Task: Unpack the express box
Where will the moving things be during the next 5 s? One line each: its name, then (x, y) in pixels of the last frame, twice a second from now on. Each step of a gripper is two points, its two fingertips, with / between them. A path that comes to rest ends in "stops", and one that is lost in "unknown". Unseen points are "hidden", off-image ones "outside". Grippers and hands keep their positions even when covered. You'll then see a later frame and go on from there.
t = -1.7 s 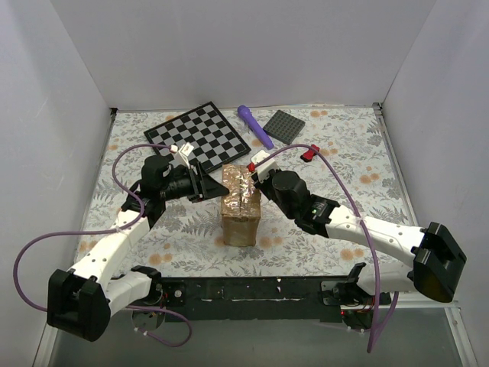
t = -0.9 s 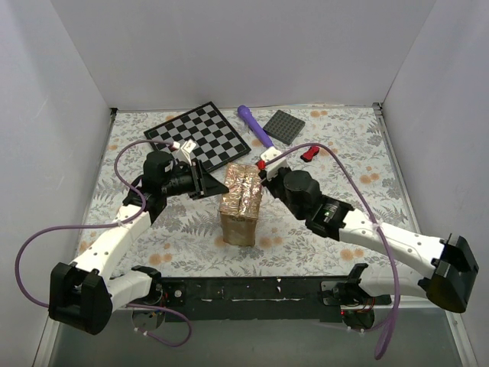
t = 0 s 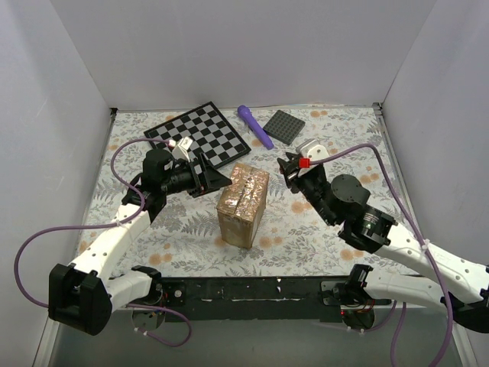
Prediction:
red and black utility knife: hidden hidden hidden hidden hidden hidden hidden hidden (285, 173) (253, 189) (247, 202)
robot's left gripper: (219, 187)/(231, 181) (220, 185)/(234, 179) (225, 187)/(233, 184) (228, 188)/(232, 186) stops
robot's right gripper: (278, 157)/(284, 154) (267, 180)/(272, 177) (263, 171)/(268, 167) (265, 171)/(270, 168) (264, 172)/(269, 168) (263, 172)/(268, 169) (264, 173)/(268, 170) (273, 169)/(278, 166) (273, 159)/(278, 155) (235, 184)/(238, 178) (225, 204)/(227, 197)

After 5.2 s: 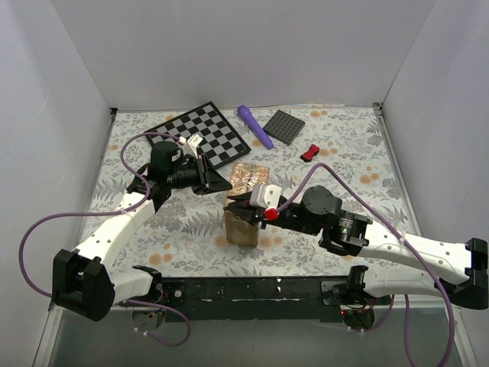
red and black utility knife: (245, 206) (246, 205) (248, 203) (252, 200) (258, 195) (259, 195) (263, 195) (275, 196) (283, 197) hidden hidden
robot's left gripper: (230, 187)/(232, 186) (230, 186)/(232, 185) (231, 183)/(232, 183) (225, 179)/(233, 175) (224, 178)/(237, 173) (233, 171)/(240, 168) (236, 170)/(239, 169) (214, 158)/(231, 150) (213, 194)/(227, 188) (222, 199)/(229, 197) (225, 204)/(229, 203)
robot's right gripper: (224, 205)/(226, 198) (225, 206)/(228, 199) (229, 204)/(231, 197) (233, 199)/(235, 193) (240, 191)/(244, 185) (242, 191)/(245, 185) (241, 192)/(244, 185) (253, 188)/(257, 182) (270, 189)/(274, 185) (267, 193)/(272, 189) (265, 191)/(270, 187)

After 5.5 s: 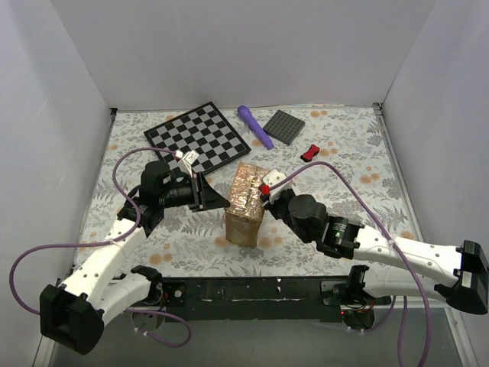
red and black utility knife: hidden hidden hidden hidden (253, 202) (251, 205) (249, 210) (253, 213) (261, 215) stops
robot's right gripper: (262, 190)/(267, 186) (262, 188)/(266, 184) (261, 187)/(266, 183) (267, 177)/(271, 172) (238, 190)/(242, 184) (227, 206)/(230, 199) (228, 207)/(231, 200) (234, 210)/(237, 203) (243, 213)/(245, 207) (250, 215)/(252, 209) (243, 215)/(245, 209)

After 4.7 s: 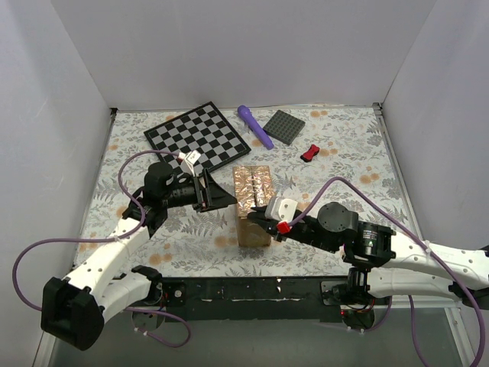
red and black utility knife: (264, 218) (260, 218) (257, 219) (263, 220) (268, 222) (269, 222) (271, 222) (277, 221) (282, 220) (291, 220) (299, 219)
robot's left gripper: (228, 204)/(237, 199) (232, 203)/(237, 200) (235, 203)/(236, 202) stops
robot's right gripper: (248, 215)/(250, 209) (240, 215)/(242, 208) (242, 217)/(244, 210) (251, 219)/(253, 213) (259, 222)/(261, 216) (263, 224)/(265, 217) (270, 225)/(271, 218) (277, 224)/(279, 217) (285, 223)/(286, 217) (294, 224)/(295, 218) (312, 224)/(313, 218)

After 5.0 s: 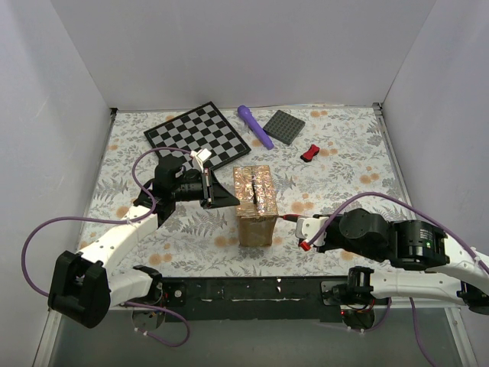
red and black utility knife: (300, 219) (291, 217) (283, 214) (268, 203) (254, 191) (250, 190) (248, 189) (248, 191) (249, 195) (252, 182) (254, 172)
robot's left gripper: (238, 202)/(239, 201) (235, 201)/(241, 197) (235, 197)/(241, 191) (221, 154)/(235, 149) (230, 159)/(237, 166) (242, 176)/(241, 187) (245, 186)/(244, 196) (245, 187)/(244, 193) (244, 191)/(242, 194) (241, 179)/(240, 182) (238, 169)/(237, 170)
robot's right gripper: (312, 224)/(313, 218) (311, 219)/(313, 213) (295, 219)/(296, 213) (267, 205)/(270, 199) (262, 202)/(265, 198) (256, 202)/(259, 199) (254, 200)/(256, 196) (253, 202)/(256, 198) (253, 204)/(255, 201) (253, 194)/(262, 182) (249, 185)/(259, 174)

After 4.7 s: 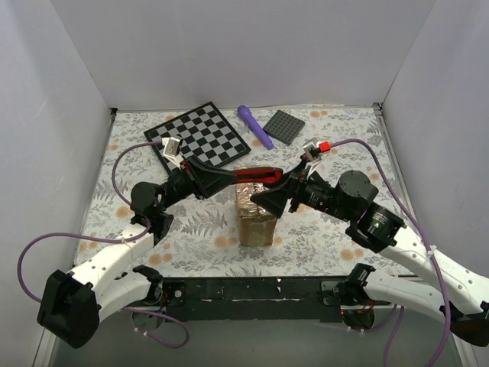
taped cardboard box: (256, 206) (256, 206) (256, 206) (256, 206) (256, 206) (255, 206) (253, 205) (247, 201) stops
red and black utility knife: (254, 176) (254, 170) (261, 167) (271, 165) (276, 182) (278, 208) (278, 229) (268, 225) (276, 204) (273, 201) (268, 201)
robot's left gripper: (237, 173)/(237, 175) (239, 170)/(239, 171) (240, 170)/(239, 172) (233, 169)/(234, 174) (214, 176)/(231, 173) (230, 200)/(240, 200) (234, 197)/(245, 197) (228, 187)/(241, 188) (215, 167)/(226, 166) (231, 190)/(232, 189) (235, 191)/(236, 190)
robot's right gripper: (252, 195)/(263, 182) (246, 177)/(255, 166) (242, 165)/(245, 162) (263, 164)/(265, 161) (306, 156)/(311, 153) (294, 204)/(298, 202) (274, 224)/(278, 221) (260, 224)/(263, 221) (273, 188)/(276, 184) (266, 198)/(270, 193) (256, 199)/(259, 194)

